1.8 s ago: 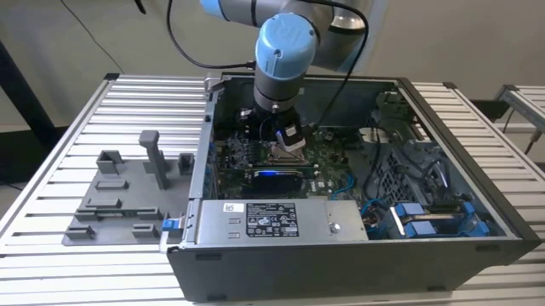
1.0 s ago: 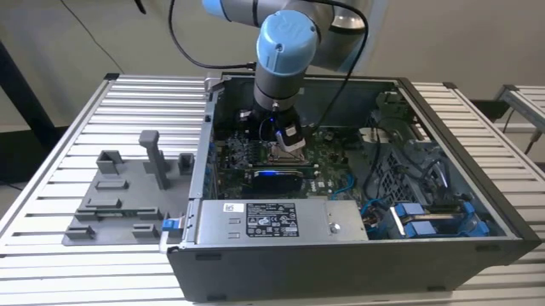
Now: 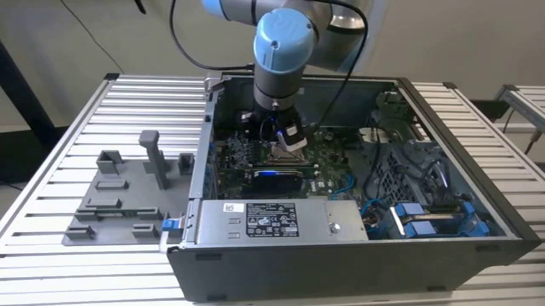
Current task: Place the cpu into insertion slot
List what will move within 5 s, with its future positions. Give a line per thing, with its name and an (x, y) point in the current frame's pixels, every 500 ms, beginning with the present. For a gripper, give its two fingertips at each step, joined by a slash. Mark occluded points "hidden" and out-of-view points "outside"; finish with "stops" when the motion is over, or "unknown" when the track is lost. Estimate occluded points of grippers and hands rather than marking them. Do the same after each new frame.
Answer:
gripper: (268, 141)/(268, 141) (270, 139)/(270, 139) (270, 139)/(270, 139) (270, 140)/(269, 140) (270, 140)/(270, 140) (271, 139)/(271, 139) (274, 139)/(274, 139) (277, 139)/(276, 139) (279, 139)/(279, 139) stops

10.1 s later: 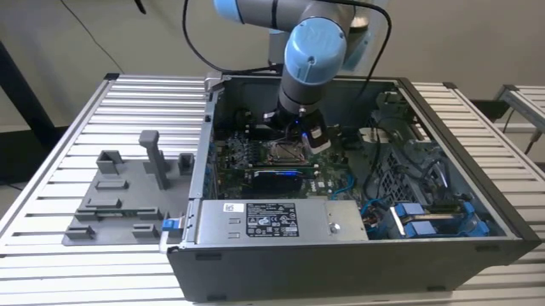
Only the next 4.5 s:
gripper: (288, 136)/(288, 136) (283, 135)/(283, 135) (274, 135)/(274, 135) (269, 135)/(269, 135) stops

